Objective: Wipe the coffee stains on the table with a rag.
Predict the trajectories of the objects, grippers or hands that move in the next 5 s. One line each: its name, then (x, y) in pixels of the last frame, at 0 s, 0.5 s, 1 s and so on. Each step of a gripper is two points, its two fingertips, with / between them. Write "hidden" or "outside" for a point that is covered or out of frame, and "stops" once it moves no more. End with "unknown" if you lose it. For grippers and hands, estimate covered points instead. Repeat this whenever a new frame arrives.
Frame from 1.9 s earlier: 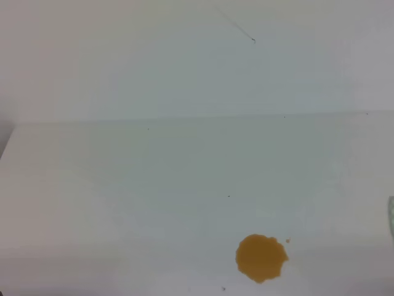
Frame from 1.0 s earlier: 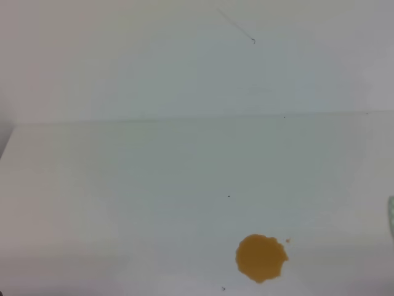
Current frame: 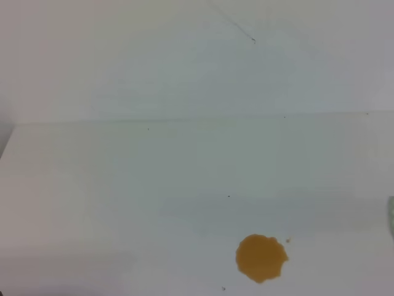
green and white wavy-striped rag: (392, 216) (392, 216) (392, 216) (392, 216) (392, 216) (392, 216) (392, 216) (392, 216) (371, 245) (288, 251) (277, 258)
robot's right gripper: outside outside outside outside outside outside outside outside (381, 213)/(384, 212) (283, 225)/(285, 223) (263, 257)/(265, 256)

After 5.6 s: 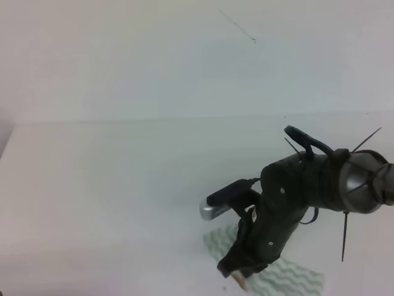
green and white wavy-striped rag: (263, 266) (266, 266) (267, 248) (330, 207) hidden hidden (385, 244) stops
robot's right gripper: (260, 271)/(262, 270) (267, 267)/(269, 266) (252, 245)/(254, 243) (330, 168)/(332, 167) outside outside outside outside outside outside outside

